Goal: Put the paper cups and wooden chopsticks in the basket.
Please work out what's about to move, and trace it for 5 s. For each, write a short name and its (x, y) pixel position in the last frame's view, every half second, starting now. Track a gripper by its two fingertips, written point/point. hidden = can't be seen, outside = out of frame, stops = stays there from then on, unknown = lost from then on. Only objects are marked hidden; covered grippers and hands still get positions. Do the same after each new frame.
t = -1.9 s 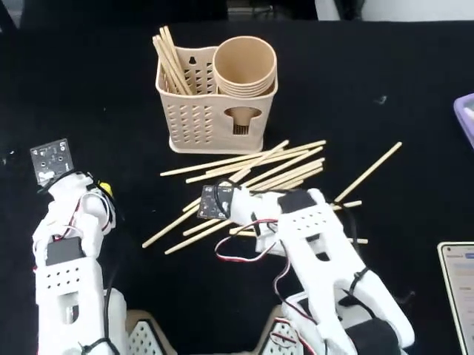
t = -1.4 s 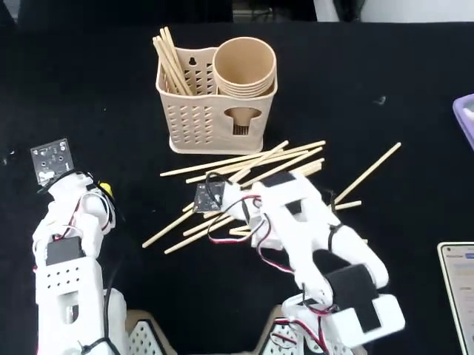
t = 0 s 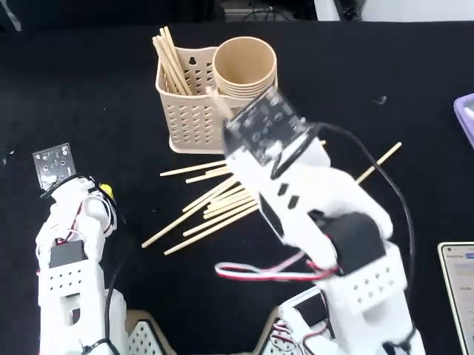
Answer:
wooden chopstick: (250, 144) (210, 62) hidden hidden (185, 63) (180, 75) stops
wooden chopstick: (248, 146) (208, 63) hidden hidden (183, 64) (177, 77) stops
wooden chopstick: (264, 193) (264, 193) (264, 193) (264, 193) (264, 193) (264, 193) (264, 193) (264, 194) (267, 200) (268, 206) (269, 212)
wooden chopstick: (243, 208) (243, 208) (243, 208) (243, 208) (243, 208) (243, 208) (243, 208) (243, 208) (245, 212) (247, 216) (248, 220)
wooden chopstick: (225, 223) (225, 223) (225, 223) (225, 223) (225, 223) (225, 223) (225, 223) (225, 224) (225, 225) (227, 229) (229, 232)
wooden chopstick: (263, 189) (263, 189) (263, 189) (263, 189) (263, 189) (263, 189) (263, 189) (263, 190) (265, 196) (266, 199) (266, 201)
right gripper: (231, 128)/(238, 122) (196, 33)/(208, 30) (183, 3)/(196, 3) (177, 0)/(190, 0) (178, 5)/(202, 3) (243, 87)/(272, 75) (280, 167)/(303, 151) (281, 184)/(300, 168) (275, 194)/(292, 176) (264, 216)/(277, 192) (254, 238)/(261, 208)

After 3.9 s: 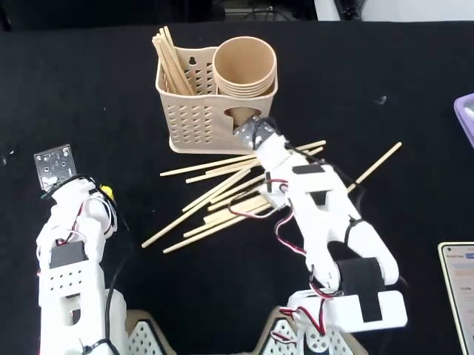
wooden chopstick: (267, 199) (268, 205) (268, 211) (258, 228) (248, 234) (248, 222) (246, 225) (245, 228) (244, 225) (225, 195) (193, 98)
wooden chopstick: (244, 211) (246, 215) (248, 219) (251, 233) (259, 242) (268, 236) (267, 236) (267, 235) (262, 230) (235, 200) (198, 106)
wooden chopstick: (225, 224) (227, 228) (228, 231) (231, 240) (233, 245) stops
wooden chopstick: (359, 182) (359, 182) (359, 182) (364, 185) (368, 189) stops
right gripper: (277, 190)/(295, 172) (266, 212)/(280, 189) (256, 234)/(265, 205) (251, 246)/(255, 224) (249, 242)/(251, 231) (246, 232)/(248, 221) (244, 233)/(246, 223) (242, 233)/(245, 225) (240, 228)/(243, 220) (224, 199)/(228, 192) (186, 97)/(195, 89)

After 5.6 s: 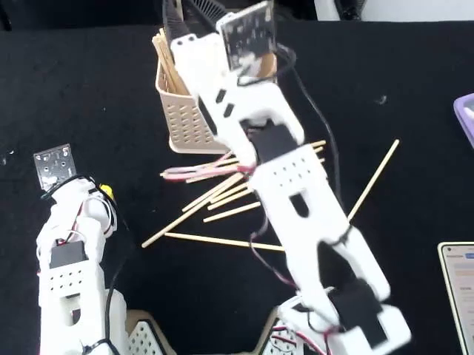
wooden chopstick: (187, 44) (189, 55) (186, 70) stops
wooden chopstick: (189, 49) (190, 59) (189, 70) stops
wooden chopstick: (235, 243) (235, 243) (235, 243) (235, 243) (235, 243) (235, 243) (235, 243) (235, 243) (235, 243) (235, 243) (230, 224)
wooden chopstick: (368, 189) (368, 189) (368, 189) (368, 189) (368, 189) (368, 189) (358, 185) (309, 216) (256, 224) hidden hidden
right gripper: (170, 1)/(184, 0) (178, 33)/(196, 28) (228, 67)/(254, 63) (287, 117)/(312, 117) (347, 172)/(371, 176) (364, 179)/(382, 184) (354, 188)/(362, 189) (308, 220)/(314, 214) (257, 229)/(261, 221) (242, 243)/(248, 223) (233, 230)/(239, 209)

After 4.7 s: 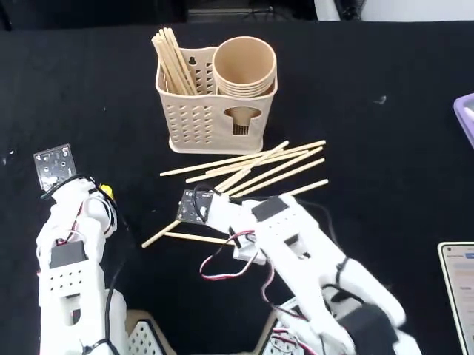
wooden chopstick: (235, 243) (227, 212) (219, 181) (205, 140) (190, 97) (175, 53) (202, 71) (198, 71) (194, 70) stops
wooden chopstick: hidden hidden (221, 174) (239, 177) (262, 182) (285, 186) (288, 214) stops
left gripper: (98, 194)/(107, 189) (98, 194)/(107, 189) (98, 194)/(107, 189) (98, 194)/(107, 189) (98, 194)/(107, 189) (98, 194)/(107, 189) (98, 194)/(107, 189) (114, 190)/(133, 186) (129, 187)/(159, 184) (138, 180)/(173, 177) (138, 167)/(168, 163)
right gripper: (238, 250)/(246, 224) (229, 217)/(235, 200) (219, 184)/(224, 175) (201, 138)/(207, 131) (181, 89)/(189, 83) (161, 40)/(170, 35) (176, 49)/(208, 42) (224, 112)/(248, 108) (273, 176)/(287, 173) (301, 214)/(310, 213) (298, 215)/(307, 214)

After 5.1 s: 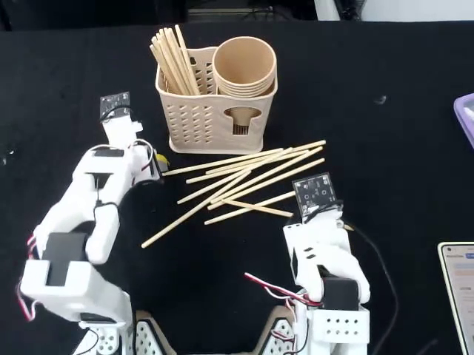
beige perforated basket: (216, 102) (216, 102) (224, 103) (232, 105) (239, 106) stops
stack of paper cups: (244, 78) (244, 78) (253, 77) (261, 76) (269, 75) stops
bundle of wooden chopsticks: (176, 71) (176, 71) (183, 74) (190, 78) (198, 81) stops
wooden chopstick: (180, 75) (180, 75) (187, 78) (194, 81) (201, 84) stops
wooden chopstick: (177, 77) (177, 77) (184, 80) (191, 83) (199, 86) stops
wooden chopstick: (183, 73) (183, 73) (190, 76) (198, 79) (205, 82) stops
wooden chopstick: (186, 72) (186, 72) (193, 75) (200, 78) (207, 81) stops
wooden chopstick: (191, 70) (191, 70) (197, 73) (204, 76) (210, 78) stops
wooden chopstick: (288, 214) (288, 214) (288, 214) (288, 214) (288, 214) (289, 211) (290, 208) (289, 207) (284, 202) (268, 195) (243, 203)
wooden chopstick: (266, 202) (266, 202) (266, 202) (266, 202) (266, 202) (266, 202) (267, 202) (267, 202) (267, 201) (264, 198) (258, 195)
left gripper: (138, 164)/(167, 160) (143, 163)/(167, 160) (143, 174)/(166, 174) (142, 185)/(164, 187) (142, 195)/(163, 200) (182, 194)/(203, 210) (221, 192)/(243, 219) (244, 190)/(266, 225) (246, 191)/(264, 219) (247, 196)/(256, 211) (238, 197)/(243, 206)
right gripper: (298, 215)/(307, 214) (298, 215)/(307, 214) (301, 216)/(310, 214) (304, 216)/(313, 215) (307, 217)/(315, 215) (317, 214)/(326, 214) (328, 212)/(337, 212) (334, 211)/(343, 212) stops

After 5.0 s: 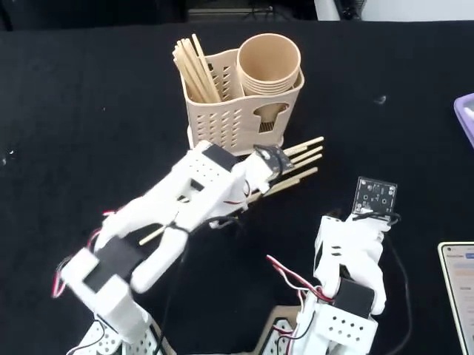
wooden chopstick: (243, 203) (231, 138) (219, 72) (215, 60) (214, 53) (216, 67) (212, 80) stops
wooden chopstick: (258, 195) (239, 128) (221, 61) (215, 52) (212, 49) (213, 65) (210, 81) stops
left gripper: (238, 197)/(243, 206) (219, 149)/(227, 154) (200, 101)/(212, 102) (204, 73)/(215, 74) (206, 53)/(221, 53) (172, 76)/(203, 78) (127, 115)/(166, 114) (124, 159)/(153, 156) (116, 195)/(136, 188) (92, 194)/(107, 183) (89, 194)/(102, 182)
right gripper: (334, 211)/(343, 212) (335, 209)/(344, 210) (335, 208)/(344, 209) (334, 206)/(343, 207) (333, 204)/(342, 205) (333, 203)/(341, 204) (329, 203)/(338, 203) (309, 201)/(320, 197) (281, 203)/(293, 193) (237, 214)/(242, 188) (224, 206)/(225, 173)

